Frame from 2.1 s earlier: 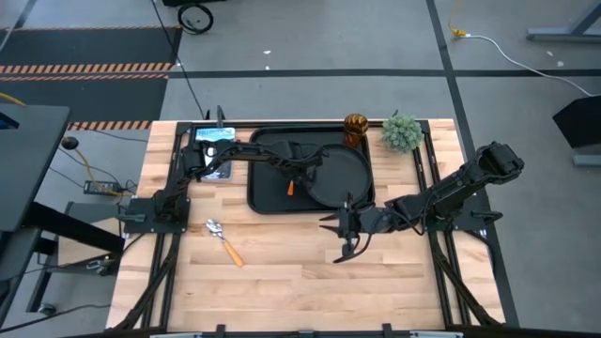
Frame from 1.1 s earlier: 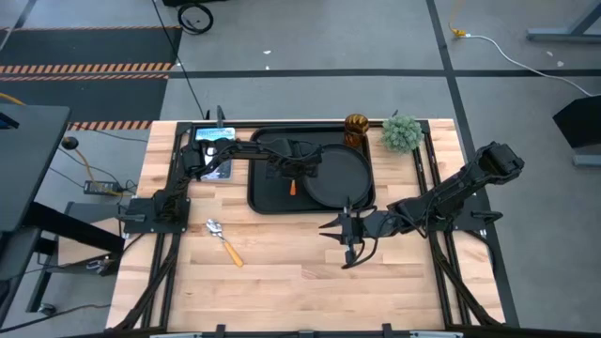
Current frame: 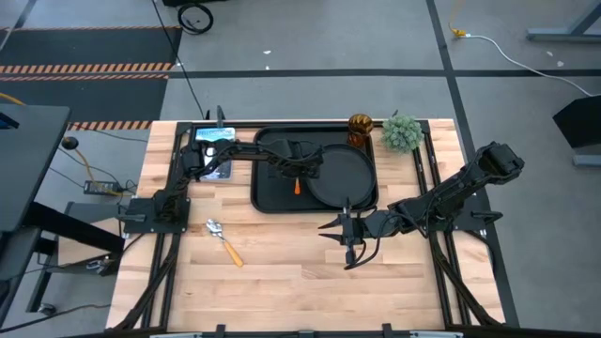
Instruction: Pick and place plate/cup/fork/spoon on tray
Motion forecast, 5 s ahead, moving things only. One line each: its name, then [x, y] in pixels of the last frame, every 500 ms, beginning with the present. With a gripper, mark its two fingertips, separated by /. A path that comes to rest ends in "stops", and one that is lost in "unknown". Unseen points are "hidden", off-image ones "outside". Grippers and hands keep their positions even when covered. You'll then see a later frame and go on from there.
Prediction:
spoon with light orange handle: [224, 242] [224, 242] [224, 242] hidden hidden hidden hidden [237, 233] [254, 201] [273, 172] [281, 165]
robot's left gripper: [294, 174]/[300, 174] [277, 188]/[282, 190] [254, 231]/[258, 233] [231, 235]/[231, 235] [225, 247]/[231, 247] [222, 248]/[230, 247] [226, 247]/[229, 248] [235, 236]/[238, 237] [252, 203]/[256, 204] [275, 171]/[278, 171] [282, 167]/[285, 167]

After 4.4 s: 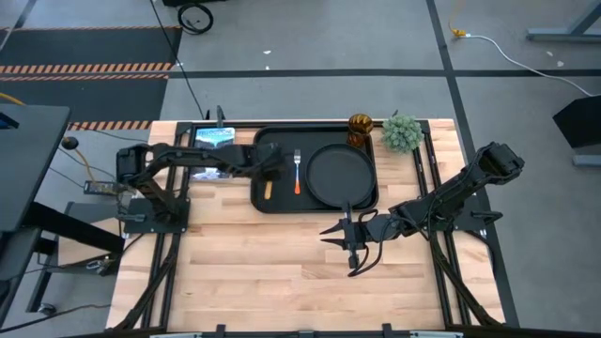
spoon with light orange handle: [271, 174] [281, 165] stops
robot's left gripper: [271, 174]/[275, 175] [281, 167]/[284, 167] [284, 168]/[287, 168] [283, 168]/[287, 168] [284, 167]/[290, 167] [312, 167]/[314, 173] [317, 162]/[316, 170] [310, 166]/[308, 174] [292, 182]/[289, 191] [283, 173]/[281, 182] [282, 175]/[281, 183]
robot's right gripper: [321, 240]/[320, 235] [321, 240]/[320, 235] [321, 240]/[320, 235] [321, 240]/[320, 235] [322, 238]/[321, 233] [334, 223]/[334, 219] [351, 193]/[350, 193] [369, 188]/[369, 188] stops

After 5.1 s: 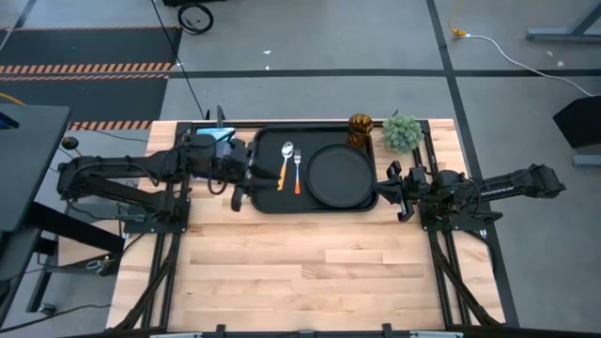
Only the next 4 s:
robot's left gripper: [280, 178]/[278, 186] [242, 208]/[237, 215] [213, 213]/[206, 220] [224, 218]/[219, 225] stops

